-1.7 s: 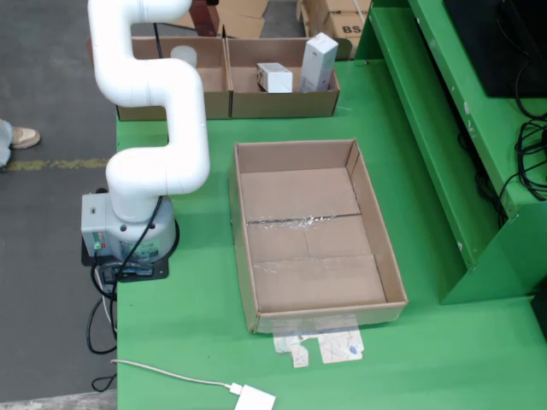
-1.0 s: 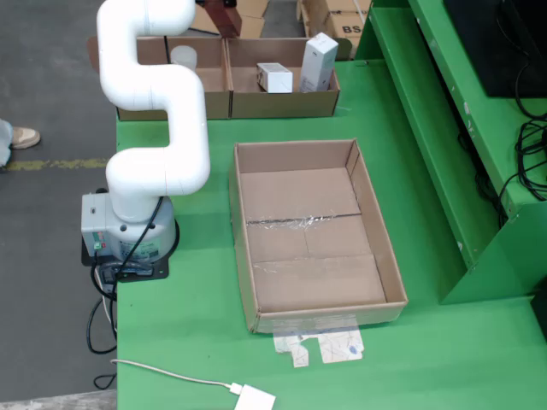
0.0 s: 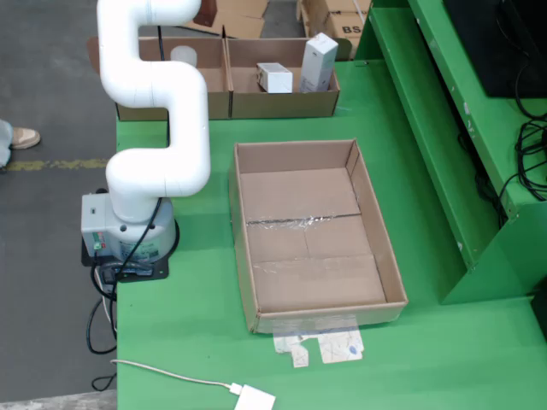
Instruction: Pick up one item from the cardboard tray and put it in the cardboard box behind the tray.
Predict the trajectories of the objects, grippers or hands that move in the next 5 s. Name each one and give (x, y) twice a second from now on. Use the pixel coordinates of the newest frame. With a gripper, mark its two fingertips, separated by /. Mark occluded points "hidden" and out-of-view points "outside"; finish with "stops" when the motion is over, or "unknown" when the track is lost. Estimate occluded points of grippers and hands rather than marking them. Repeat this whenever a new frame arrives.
dark red carton: (203, 6) (182, 3) (180, 18) (190, 45) (198, 62) (203, 65) (203, 56) (215, 49) (225, 44) (223, 36) (219, 31)
black two-finger gripper: outside outside outside outside (183, 53)/(210, 59) (188, 55)/(215, 61) (186, 44)/(215, 49) (200, 37)/(228, 40) (211, 28)/(239, 30) (209, 20)/(236, 22) (205, 13)/(231, 17)

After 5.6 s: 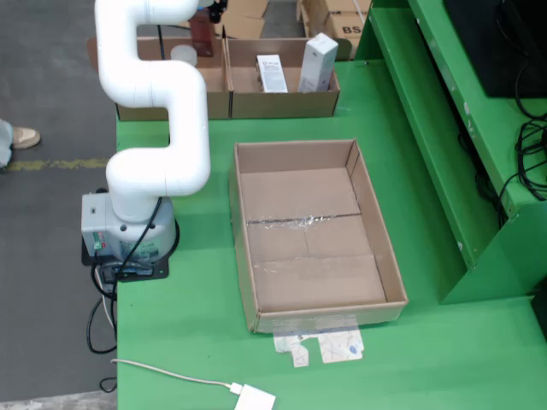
dark red carton: (202, 33) (205, 26) (204, 22) (208, 29) (209, 33) (204, 43) (198, 52) (197, 60) (204, 67) stops
black two-finger gripper: (188, 17)/(215, 19) (190, 9)/(216, 11) (190, 4)/(216, 7) (194, 11)/(220, 14) (195, 18)/(221, 20) (189, 29)/(216, 32) (184, 41)/(211, 45) (183, 50)/(211, 55) (189, 57)/(217, 61) stops

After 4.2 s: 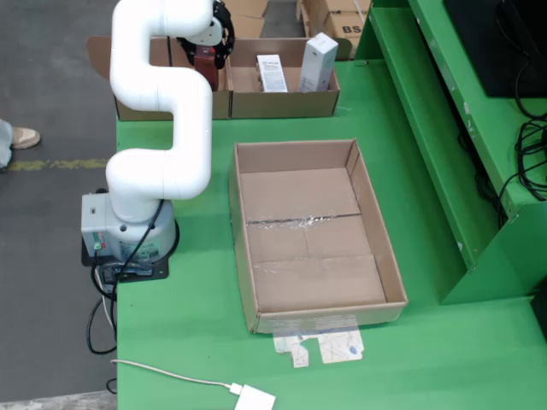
black two-finger gripper: (191, 60)/(220, 64) (191, 60)/(220, 64) (191, 60)/(220, 64) (186, 58)/(226, 63) (180, 56)/(233, 61) (177, 54)/(237, 60) (176, 53)/(238, 60) (174, 52)/(239, 59) (174, 56)/(239, 62) (176, 42)/(241, 49) (177, 27)/(243, 33)

